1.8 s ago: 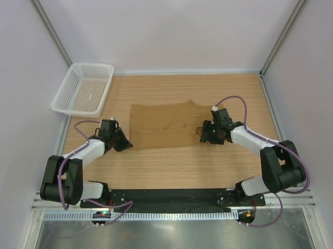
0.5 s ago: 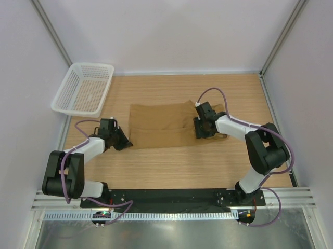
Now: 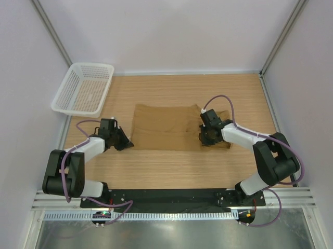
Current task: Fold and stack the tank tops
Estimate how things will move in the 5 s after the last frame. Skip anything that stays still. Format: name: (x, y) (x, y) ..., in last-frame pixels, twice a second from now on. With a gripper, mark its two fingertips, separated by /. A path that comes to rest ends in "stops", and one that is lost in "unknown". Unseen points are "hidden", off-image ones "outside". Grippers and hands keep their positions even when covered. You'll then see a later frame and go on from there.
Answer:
tan tank top: (180, 128) (181, 133) (182, 134) (182, 134) (182, 134) (182, 134) (182, 134) (182, 135) (182, 137) (183, 139) (183, 142)
robot's left gripper: (133, 145)/(133, 145) (131, 149)/(132, 148) (121, 147)/(132, 139) (125, 121)/(135, 112) (124, 121)/(135, 112) (128, 118)/(137, 110) (131, 116)/(140, 109) (135, 114)/(140, 110) (138, 114)/(138, 114) (134, 116)/(134, 116) (134, 125)/(134, 125)
robot's right gripper: (203, 145)/(203, 145) (207, 150)/(207, 150) (206, 138)/(213, 140) (197, 111)/(206, 112) (194, 104)/(202, 105) (193, 105)/(201, 106) (193, 110)/(196, 110) (194, 110)/(195, 110) (195, 109)/(195, 109) (197, 114)/(198, 114) (198, 123)/(199, 123)

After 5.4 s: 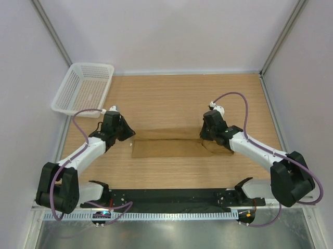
robot's left gripper: (134, 132)/(134, 132) (132, 146)/(135, 144) (130, 139)/(136, 135) (133, 139)/(138, 136) (133, 139)/(139, 136) (135, 140)/(141, 137) (137, 139)/(142, 137) (140, 136)/(145, 134) (137, 138)/(143, 135) (134, 137)/(145, 131) (138, 134)/(145, 130)
robot's right gripper: (201, 134)/(202, 134) (203, 140)/(209, 142) (203, 122)/(214, 125) (209, 111)/(221, 115) (213, 116)/(217, 116) (224, 121)/(224, 121) (233, 136)/(233, 136) (240, 137)/(241, 138) (242, 131)/(249, 142) (220, 136)/(233, 148) (218, 142)/(231, 155)

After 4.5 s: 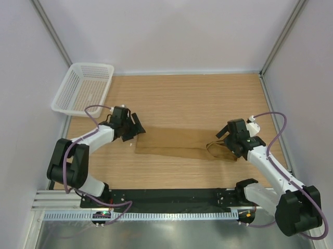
tan tank top: (186, 143) (186, 143) (189, 143) (193, 144) (193, 141) (191, 138) (189, 137) (189, 137) (189, 137) (189, 137) (190, 127)
robot's left gripper: (134, 137)/(145, 131) (138, 133)/(145, 130) (145, 134)/(145, 133) (151, 149)/(152, 149) (155, 160)/(160, 158) (146, 160)/(157, 157) (147, 158)/(158, 156) (147, 156)/(158, 153) (145, 157)/(157, 155) (147, 157)/(158, 155) (145, 153)/(155, 151)
robot's right gripper: (220, 136)/(233, 149) (218, 142)/(231, 155) (220, 135)/(233, 146) (216, 126)/(230, 133) (203, 106)/(217, 111) (203, 101)/(218, 105) (207, 115)/(223, 120) (206, 126)/(221, 133) (207, 131)/(217, 136) (209, 130)/(214, 133) (206, 111)/(208, 112)

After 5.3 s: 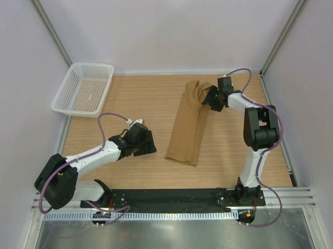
tan tank top: (191, 122) (191, 122) (191, 122) (191, 122) (193, 124) (194, 124) (196, 118) (196, 115) (196, 112) stops
robot's left gripper: (145, 152)/(156, 150) (154, 154)/(164, 152) (161, 156)/(171, 155) (166, 156)/(172, 155) (173, 160)/(173, 160) (175, 161)/(176, 161) (183, 140)/(183, 140) (183, 123)/(183, 123) (183, 114)/(183, 114) (183, 112)/(183, 112) (184, 106)/(185, 106)
robot's right gripper: (203, 104)/(211, 109) (204, 133)/(212, 137) (195, 155)/(202, 157) (194, 161)/(196, 162) (198, 164)/(198, 164) (206, 164)/(206, 164) (210, 146)/(210, 146) (214, 128)/(214, 128) (210, 117)/(210, 117) (211, 114)/(211, 114) (211, 109)/(211, 110)

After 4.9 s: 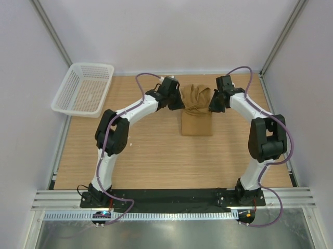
tan tank top: (197, 110) (197, 110) (197, 110) (197, 110) (196, 111) (195, 112) (189, 133) (187, 137) (186, 139) (187, 137) (186, 134)
robot's left gripper: (184, 107)/(185, 107) (173, 108)/(182, 105) (177, 130)/(186, 128) (179, 133)/(185, 131) (180, 135)/(186, 133) (183, 136)/(183, 136) (173, 158)/(173, 158) (173, 161)/(173, 161) (175, 156)/(175, 156) (175, 146)/(175, 146) (171, 132)/(171, 131)
robot's right gripper: (211, 110)/(211, 111) (207, 108)/(218, 113) (208, 127)/(217, 131) (206, 131)/(212, 134) (208, 132)/(214, 135) (209, 135)/(209, 135) (204, 157)/(204, 157) (204, 161)/(204, 161) (207, 150)/(207, 150) (206, 136)/(206, 136) (202, 123)/(202, 123)

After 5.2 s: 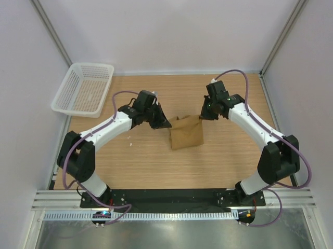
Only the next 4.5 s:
tan tank top: (186, 133) (184, 123) (183, 120) (183, 119) (184, 121) stops
robot's left gripper: (171, 126)/(171, 126) (167, 115)/(167, 115) (160, 109)/(168, 103) (174, 113)/(179, 111) (173, 131)/(175, 130) (174, 122)/(177, 121) (186, 131)/(188, 130) (180, 128)/(185, 126) (145, 134)/(160, 133) (121, 141)/(137, 140)
robot's right gripper: (201, 118)/(201, 118) (194, 107)/(194, 107) (190, 104)/(201, 108) (194, 102)/(195, 102) (191, 125)/(191, 125) (191, 113)/(191, 113) (185, 112)/(185, 112) (187, 109)/(189, 110) (200, 118)/(212, 121) (210, 132)/(224, 135)

